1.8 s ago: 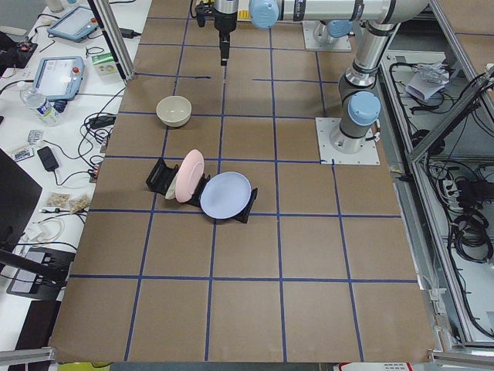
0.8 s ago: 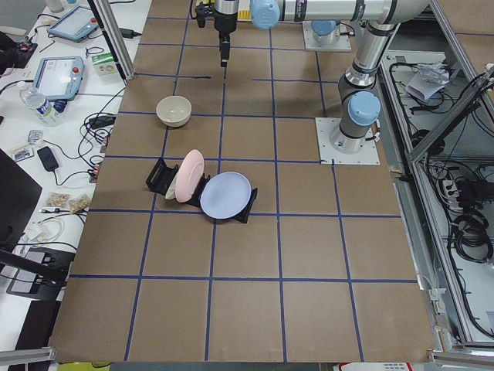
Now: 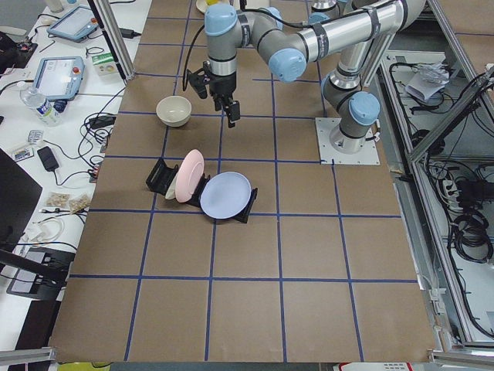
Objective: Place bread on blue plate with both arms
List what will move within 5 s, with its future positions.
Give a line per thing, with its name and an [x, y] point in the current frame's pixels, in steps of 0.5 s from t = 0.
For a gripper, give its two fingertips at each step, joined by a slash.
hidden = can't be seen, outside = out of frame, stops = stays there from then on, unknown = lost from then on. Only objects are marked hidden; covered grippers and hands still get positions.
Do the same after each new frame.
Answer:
blue plate: [225, 195] [225, 195] [225, 195] [225, 195] [225, 195] [225, 195] [224, 196] [222, 197] [221, 195] [224, 186] [227, 162]
yellow ridged bread: hidden hidden [251, 14] [250, 13] [250, 13] [250, 12] [250, 10] [249, 10] [249, 8] [247, 3] [246, 0]
left gripper: [232, 128]/[229, 121] [247, 172]/[242, 166] [259, 213]/[253, 208] [249, 219]/[245, 214] [241, 225]/[238, 219] [239, 224]/[236, 219] [237, 223]/[235, 218] [235, 222]/[233, 218] [234, 219]/[232, 215] [237, 208]/[235, 205] [240, 184]/[238, 181]

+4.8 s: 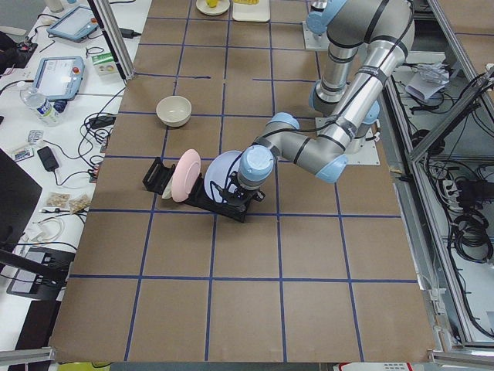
blue plate: [228, 176] [226, 140] [225, 105] [221, 92] [218, 78] [216, 70] [217, 73] stops
yellow ridged bread: [246, 0] hidden hidden hidden hidden hidden hidden hidden [216, 55] [216, 63] [216, 75]
left gripper: [241, 199]/[239, 196] [238, 162]/[236, 159] [234, 127]/[233, 124] [230, 108]/[229, 105] [225, 89]/[224, 85] [222, 76]/[221, 72] [219, 75]/[220, 71] [217, 75]/[219, 70] [219, 66]/[218, 62] [215, 67]/[214, 62] [209, 70]/[210, 64]

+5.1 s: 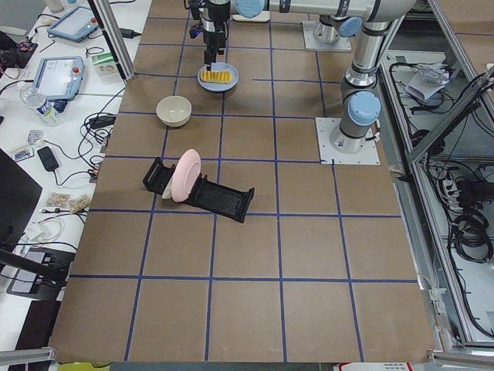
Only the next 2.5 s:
left gripper: [208, 70]/[209, 65] [217, 62]/[218, 57] [223, 57]/[223, 53] stops

